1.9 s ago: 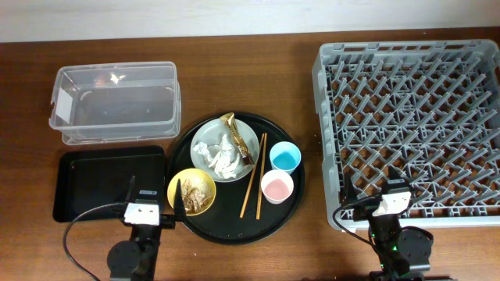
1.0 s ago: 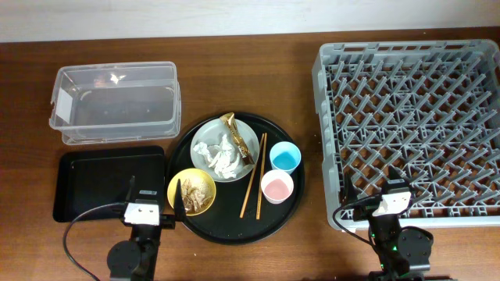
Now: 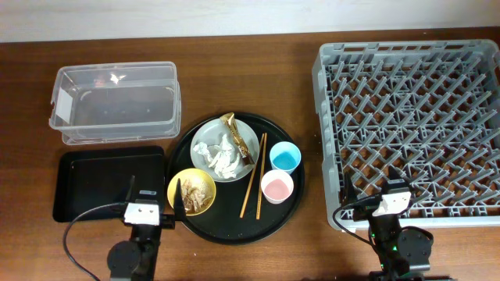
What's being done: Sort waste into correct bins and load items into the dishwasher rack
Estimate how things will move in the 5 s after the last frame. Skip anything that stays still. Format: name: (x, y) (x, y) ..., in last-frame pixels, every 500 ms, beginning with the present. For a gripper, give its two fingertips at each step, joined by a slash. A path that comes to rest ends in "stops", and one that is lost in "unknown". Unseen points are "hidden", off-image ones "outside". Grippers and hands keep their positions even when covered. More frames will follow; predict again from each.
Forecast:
crumpled white napkin: (219, 157) (219, 157) (219, 157) (219, 157) (203, 116) (157, 114) (146, 116) stops
gold wrapper: (237, 139) (237, 139) (237, 139) (237, 139) (237, 139) (237, 139) (238, 138) (220, 120) (191, 95) hidden (129, 98)
robot's left gripper: (135, 177)/(178, 181) (139, 181)/(181, 185) (146, 163)/(187, 167) (210, 149)/(236, 158) (213, 133)/(213, 133) (136, 92)/(156, 91) (233, 137)/(252, 138) (238, 149)/(238, 149) (144, 101)/(144, 101) (146, 101)/(160, 96) (203, 175)/(235, 179)
robot's right gripper: (347, 173)/(388, 168) (353, 176)/(392, 175) (354, 171)/(394, 175) (354, 172)/(394, 176) (354, 172)/(394, 176) (353, 175)/(394, 179) stops

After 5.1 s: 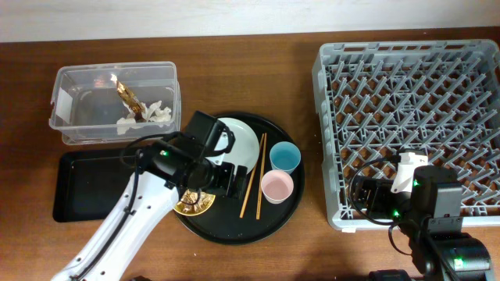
pink cup: (277, 187) (277, 187) (273, 182) (253, 160) (280, 131) (294, 142) (295, 143) (293, 142) (313, 136) (407, 137) (481, 154)
robot's left gripper: (206, 179)/(245, 186) (222, 165)/(256, 170) (253, 185)/(264, 188) (240, 165)/(240, 165) (270, 133)/(270, 133) (283, 143)/(283, 143) (286, 146)/(286, 146) (285, 146)/(286, 145) (226, 142)/(246, 136) (182, 141)/(208, 135) (182, 142)/(208, 135)
robot's right gripper: (353, 178)/(394, 182) (353, 178)/(394, 182) (353, 179)/(393, 183) (357, 173)/(398, 179) (301, 167)/(319, 149) (297, 165)/(304, 140) (298, 162)/(301, 141) (299, 161)/(300, 144) (300, 156)/(307, 147) (414, 132)/(439, 138) (490, 157)/outside

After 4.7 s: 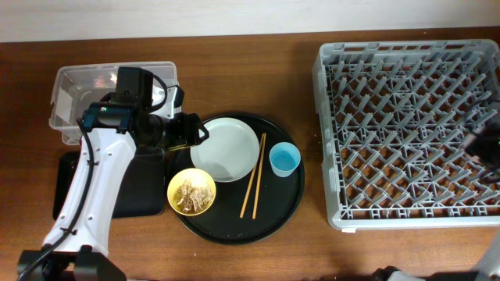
pink cup: (478, 147) (484, 161) hidden hidden hidden hidden (485, 162) (485, 162) (485, 162) hidden hidden
blue cup: (285, 158) (285, 158) (285, 158) (285, 158) (275, 145) (263, 129) (263, 123) (270, 126) (278, 130) (302, 132) (326, 133)
robot's left gripper: (182, 141)/(208, 135) (182, 142)/(208, 136) (182, 143)/(208, 136) (223, 133)/(250, 135) (263, 154)/(273, 157) (257, 140)/(257, 140) (259, 122)/(259, 122) (269, 128)/(269, 128) (272, 130)/(272, 130) (272, 130)/(272, 130) (246, 141)/(260, 136)
robot's right gripper: (473, 148)/(494, 163) (475, 155)/(498, 181) (478, 135)/(497, 162) (361, 140)/(389, 144) (356, 143)/(385, 145) (351, 135)/(387, 137) (299, 139)/(310, 126) (290, 139)/(298, 122) (280, 142)/(285, 127) (280, 142)/(285, 129) (313, 143)/(327, 138)

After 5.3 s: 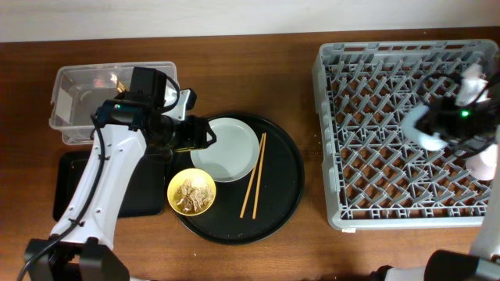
blue cup: (423, 129) (441, 152) hidden hidden hidden hidden hidden hidden hidden hidden hidden
yellow bowl: (191, 192) (191, 192) (191, 192) (191, 192) (189, 190) (182, 183) (175, 177) (158, 170) (131, 161) (122, 156) (123, 152)
beige food scraps: (192, 196) (192, 196) (192, 196) (192, 196) (190, 194) (183, 188) (175, 183) (157, 182) (128, 185) (120, 184) (120, 183)
robot's left gripper: (192, 143)/(216, 139) (190, 143)/(214, 139) (190, 144)/(214, 140) (172, 166)/(199, 163) (203, 195)/(226, 194) (210, 184)/(220, 184) (211, 189)/(211, 189) (161, 158)/(161, 158) (129, 148)/(129, 148) (117, 150)/(117, 150) (116, 146)/(116, 146)
robot's right gripper: (418, 127)/(440, 136) (436, 140)/(458, 154) (419, 136)/(448, 155) (317, 142)/(350, 138) (321, 144)/(357, 140) (321, 146)/(357, 141) (322, 147)/(358, 142) stops

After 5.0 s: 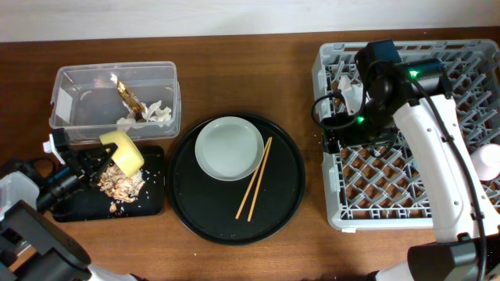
yellow bowl: (123, 152) (132, 150) (155, 151) (221, 140) (238, 149) (241, 149) (241, 150) (260, 133) (366, 85) (467, 61) (422, 80)
wooden chopstick: (253, 178) (253, 178) (253, 178) (253, 178) (253, 178) (253, 178) (253, 178) (257, 180) (263, 183) stops
wooden chopstick: (260, 180) (260, 180) (260, 180) (260, 180) (260, 180) (260, 180) (260, 180) (264, 181) (270, 183) stops
robot's left gripper: (117, 145)/(117, 145) (115, 143)/(115, 143) (149, 143)/(149, 143) (248, 144)/(248, 144) (235, 154)/(254, 159) (145, 163)/(172, 157) (143, 164)/(172, 157) stops
robot's right gripper: (324, 149)/(361, 144) (324, 151)/(362, 145) (325, 151)/(362, 146) (347, 153)/(389, 150) (346, 149)/(389, 147) (268, 141)/(298, 134) (257, 154)/(270, 152) (263, 155)/(263, 155) (409, 72)/(410, 72) (465, 87)/(465, 87) (427, 106)/(427, 106)

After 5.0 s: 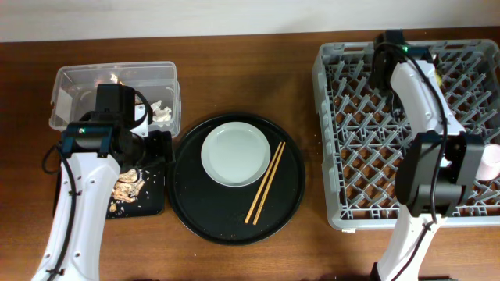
yellow bowl: (422, 80) hidden (394, 91) (394, 91) hidden hidden (394, 91) stops
grey plate: (236, 154) (236, 154) (236, 154) (238, 164) (307, 113) (369, 88) (366, 91) stops
wooden chopstick: (270, 183) (270, 183) (270, 183) (270, 183) (270, 183) (270, 183) (270, 183) (270, 183) (270, 183) (275, 183) (283, 188)
robot's left gripper: (142, 160)/(173, 153) (140, 161)/(175, 153) (133, 167)/(172, 158) stops
robot's right gripper: (427, 106)/(427, 106) (365, 109)/(377, 112) (262, 149)/(277, 147) (264, 160)/(264, 160) (410, 69)/(410, 69) (406, 83)/(406, 83) (351, 103)/(370, 106) (266, 185)/(282, 185) (268, 188)/(283, 189) (274, 184)/(284, 186) (284, 189)/(285, 190)

